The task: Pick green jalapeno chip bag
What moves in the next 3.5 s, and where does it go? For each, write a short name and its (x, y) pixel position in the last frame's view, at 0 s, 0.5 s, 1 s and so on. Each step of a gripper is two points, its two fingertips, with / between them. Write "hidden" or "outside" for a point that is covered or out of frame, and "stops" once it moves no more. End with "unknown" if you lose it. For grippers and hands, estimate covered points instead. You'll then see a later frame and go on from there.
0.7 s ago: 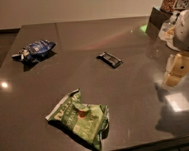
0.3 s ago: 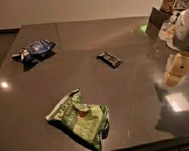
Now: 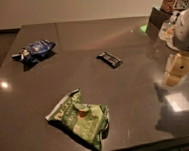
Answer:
green jalapeno chip bag: (81, 119) (81, 119) (81, 119) (81, 119) (81, 119) (80, 117) (77, 111) (75, 108)
robot gripper: (165, 86)/(162, 38) (150, 103)/(140, 53) (135, 116)/(123, 64) (119, 127)/(107, 73) (108, 135)/(98, 81) (99, 136)/(92, 90) (93, 125)/(90, 97) (91, 119)/(89, 100)

